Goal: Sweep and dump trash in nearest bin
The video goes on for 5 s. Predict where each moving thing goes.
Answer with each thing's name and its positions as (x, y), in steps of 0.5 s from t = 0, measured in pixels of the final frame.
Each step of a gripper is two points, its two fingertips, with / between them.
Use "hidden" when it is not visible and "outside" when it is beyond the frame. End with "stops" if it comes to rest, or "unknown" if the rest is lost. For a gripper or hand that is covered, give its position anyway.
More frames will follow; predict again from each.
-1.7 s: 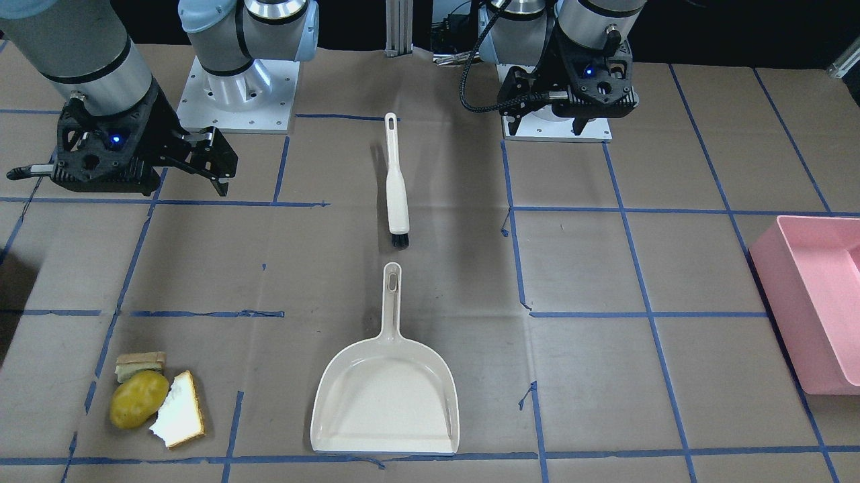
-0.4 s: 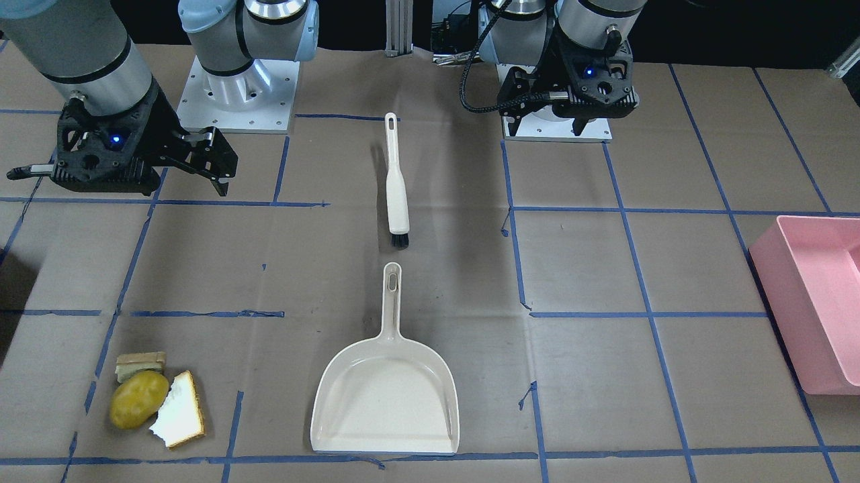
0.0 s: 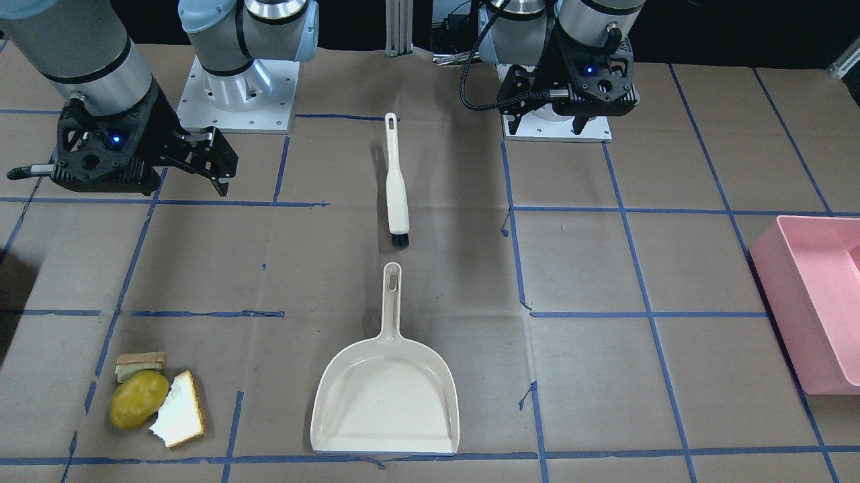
robot's left gripper: (572, 131)/(513, 132) (571, 129)/(513, 129) (570, 126)/(511, 126) (567, 130)/(509, 130) (530, 133)/(476, 131) (492, 137)/(440, 134) (461, 142)/(412, 144) (429, 155)/(383, 155) (425, 154)/(381, 157) (411, 146)/(370, 152) (409, 140)/(371, 145)

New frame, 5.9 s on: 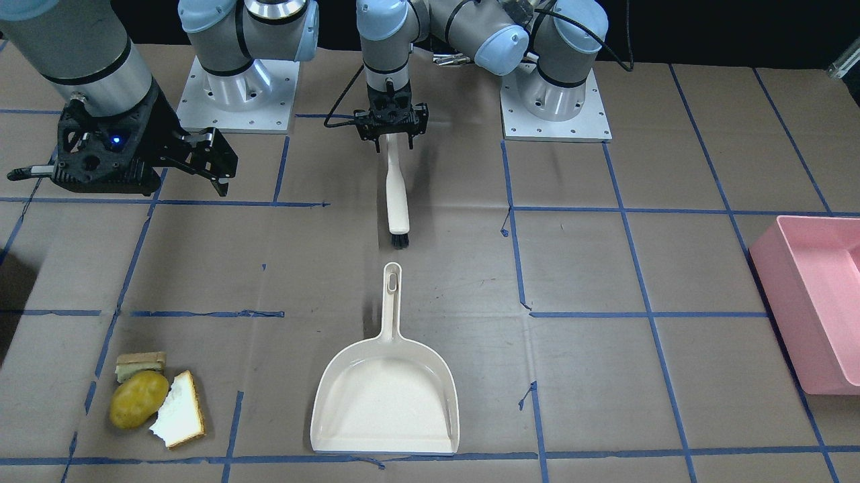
white hand brush with black bristles: (396, 185) (396, 185) (404, 183) (418, 178) (432, 173) (462, 179) (509, 196) (555, 212) (561, 210) stops
robot's left gripper: (411, 146)/(379, 149) (405, 144)/(379, 146) (394, 140)/(380, 140) (391, 127)/(379, 126) (421, 123)/(408, 124) (452, 122)/(438, 123) (501, 126)/(486, 127) (552, 145)/(536, 144) (559, 143)/(543, 143) stops
robot's right gripper: (223, 191)/(155, 190) (223, 191)/(155, 190) (223, 191)/(155, 190) (224, 191)/(155, 190) (224, 191)/(155, 191) (224, 196)/(155, 196) (232, 214)/(163, 214) (266, 227)/(198, 227) (325, 246)/(262, 250) (384, 262)/(327, 266) (418, 280)/(365, 283)

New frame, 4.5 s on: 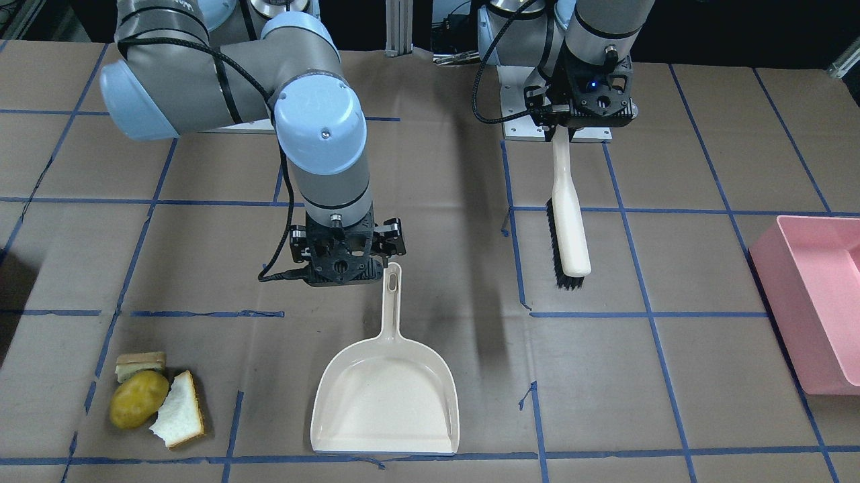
white hand brush with black bristles: (567, 208) (565, 208) (568, 208) (573, 208) (569, 207) (564, 206) (561, 205) (558, 206) (553, 206) (549, 207) (546, 208)
white plastic dustpan: (386, 381) (386, 381) (386, 381) (386, 381) (388, 382) (390, 382) (381, 387) (339, 385) (284, 377) (230, 368) (155, 337)
robot's right gripper: (382, 261)/(324, 265) (417, 279)/(364, 282) (420, 298)/(369, 300) (420, 307)/(369, 309) (415, 311)/(369, 312) (405, 313)/(379, 314) (398, 316)/(379, 316) (373, 320)/(353, 320) (339, 308)/(319, 308) (250, 289)/(227, 292) (141, 252)/(118, 259)

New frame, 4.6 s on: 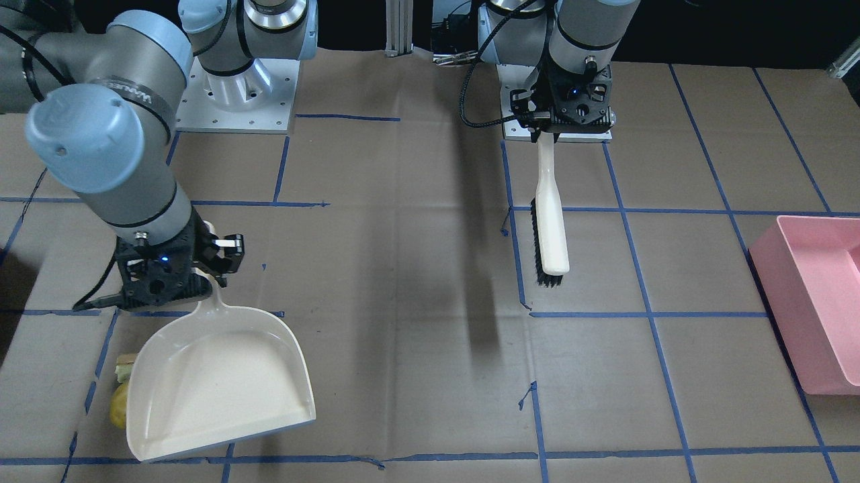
white hand brush with black bristles: (548, 207) (545, 208) (515, 231) (481, 257) (438, 289) (387, 325) (337, 360) (300, 384) (267, 404) (249, 411) (236, 412)
white plastic dustpan: (218, 366) (137, 329) (96, 322) (61, 321) (45, 321) (44, 323) (43, 325) (44, 327) (47, 331) (53, 342) (58, 351)
robot's left gripper: (550, 140)/(534, 139) (548, 141)/(532, 141) (537, 151)/(521, 150) (507, 181)/(490, 179) (465, 207)/(448, 204) (423, 241)/(406, 237) (382, 277)/(366, 272) (354, 328)/(337, 322) (317, 336)/(302, 329) (293, 345)/(280, 338) (282, 355)/(269, 350)
robot's right gripper: (226, 282)/(204, 286) (121, 244)/(98, 252) (56, 233)/(34, 246) outside outside outside outside outside outside outside outside

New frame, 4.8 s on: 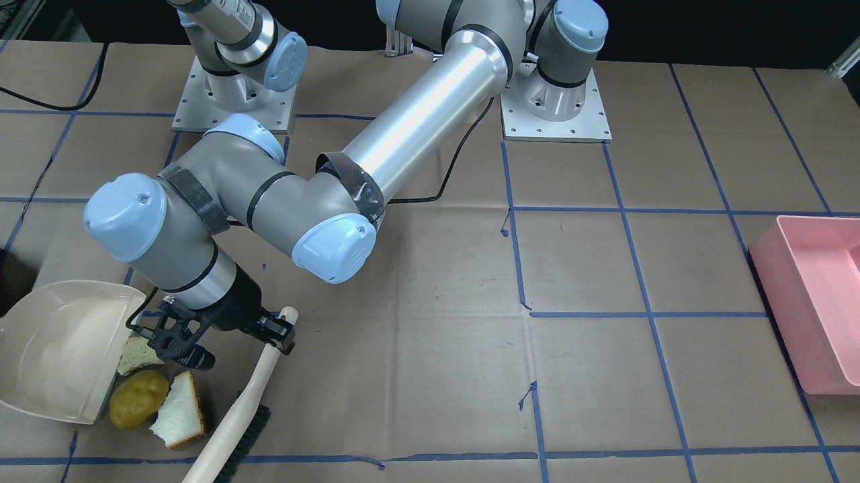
white hand brush with black bristles: (239, 415) (232, 408) (226, 402) (210, 390) (180, 369) (151, 349) (123, 332) (135, 325) (166, 323) (194, 322) (176, 314)
white plastic dustpan: (56, 347) (59, 354) (62, 360) (63, 364) (63, 365) (65, 366) (69, 366) stops
yellow potato: (138, 398) (139, 400) (140, 401) (135, 395) (120, 382) (100, 374) (70, 376) (61, 377) stops
white bread slice: (179, 411) (179, 411) (180, 411) (174, 403) (159, 383) (146, 370) (134, 367) (130, 366) stops
small greenish bread piece: (142, 353) (151, 355) (159, 357) (158, 352) (144, 336) (138, 325) stops
robot's left gripper: (290, 349)/(278, 343) (274, 356)/(263, 351) (271, 348)/(260, 343) (270, 333)/(259, 328) (244, 311)/(234, 305) (208, 295)/(198, 289) (187, 279)/(176, 272) (187, 264)/(176, 257) (222, 256)/(209, 253) (227, 252)/(214, 252) (212, 246)/(198, 245)

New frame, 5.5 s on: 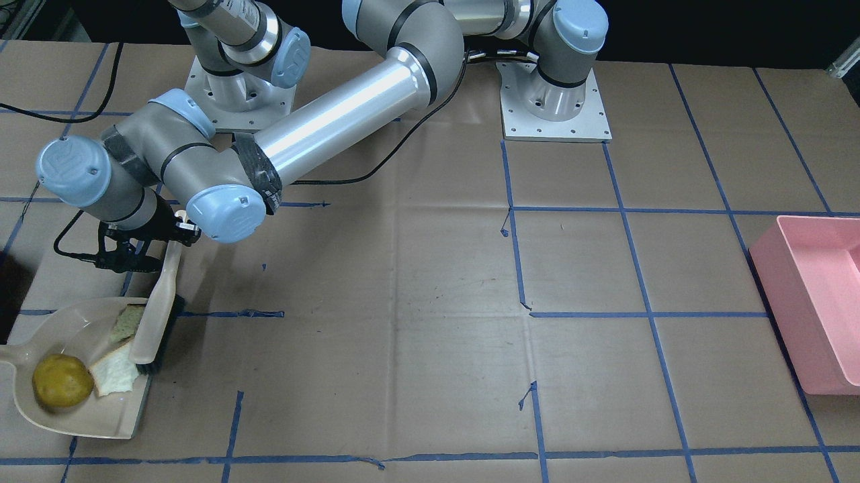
white hand brush with black bristles: (159, 307) (148, 308) (136, 310) (156, 313) (187, 321) (283, 308) (412, 283) (444, 258) (425, 233) (411, 214) (407, 206)
white plastic dustpan: (75, 366) (76, 366) (78, 366) (79, 366) (83, 366) (75, 361) (65, 340) (52, 319) (35, 304) (24, 294) hidden
yellow potato: (62, 381) (57, 384) (51, 387) (51, 388) (54, 389) (44, 385) (29, 365) hidden hidden hidden hidden
white bread slice: (118, 368) (107, 367) (96, 366) (103, 368) (107, 368) (101, 363) (91, 343) (72, 322) (48, 307) (32, 298) hidden
small greenish bread piece: (136, 322) (126, 323) (116, 324) (118, 324) (123, 326) (119, 320) (111, 297) (95, 277) (73, 263) (59, 254) hidden
robot's left gripper: (190, 242)/(176, 241) (153, 240)/(137, 239) (153, 238)/(137, 236) (185, 236)/(169, 234) (214, 240)/(197, 238) (300, 218)/(282, 216) (426, 190)/(407, 189) (464, 169)/(447, 169) (435, 159)/(421, 159) (417, 155)/(404, 154) (413, 150)/(401, 150)
robot's right gripper: outside outside (4, 344)/outside (5, 344)/outside (8, 345)/outside (1, 342)/outside outside outside outside outside outside

